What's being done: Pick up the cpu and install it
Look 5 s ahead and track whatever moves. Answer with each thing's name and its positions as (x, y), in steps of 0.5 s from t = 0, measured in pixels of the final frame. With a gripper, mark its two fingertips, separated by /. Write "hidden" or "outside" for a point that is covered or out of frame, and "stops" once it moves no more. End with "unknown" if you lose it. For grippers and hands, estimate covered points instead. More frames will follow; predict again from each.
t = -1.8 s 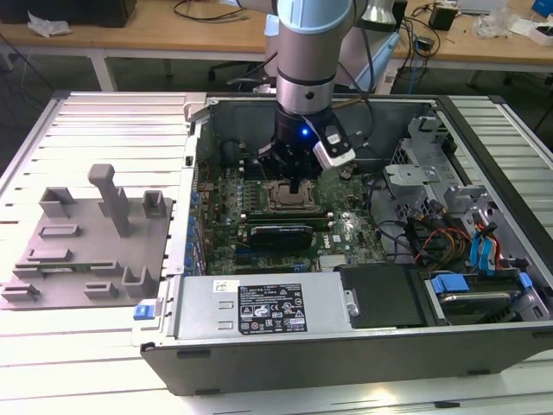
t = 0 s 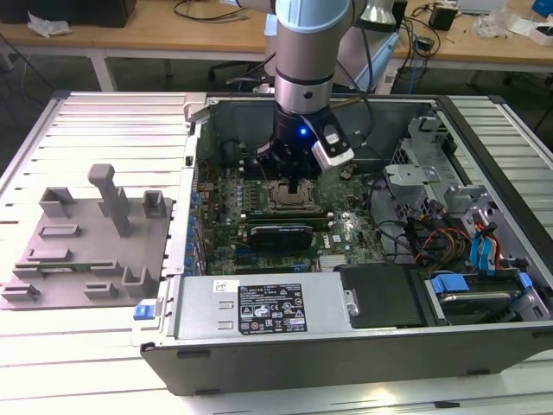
gripper: (292, 191)/(292, 191) (293, 184)/(293, 184) (295, 171)/(294, 171) (294, 170)/(294, 170) (285, 170)/(284, 170) (262, 171)/(261, 171) (252, 167)/(251, 167) (250, 163)/(249, 163) (250, 160)/(249, 160) stops

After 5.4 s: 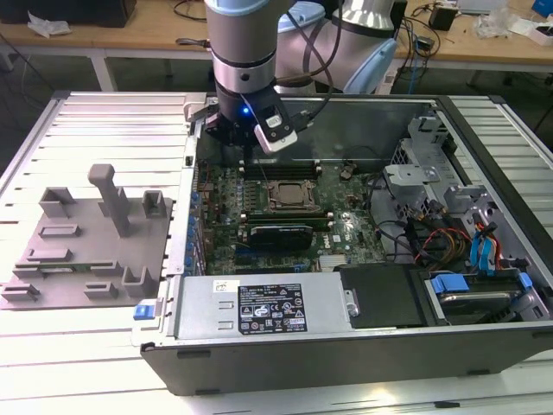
metal CPU socket lever: (263, 171) (263, 171) (264, 171) (266, 170) (271, 172) (275, 174) (280, 176) stops
gripper: (248, 157)/(248, 157) (248, 157)/(248, 157) (250, 159)/(250, 159) (258, 160)/(258, 160) (268, 160)/(268, 160) (275, 160)/(274, 160) (281, 170)/(280, 170) (283, 171)/(283, 171) (283, 170)/(283, 170) (285, 169)/(285, 169) (290, 170)/(290, 170)

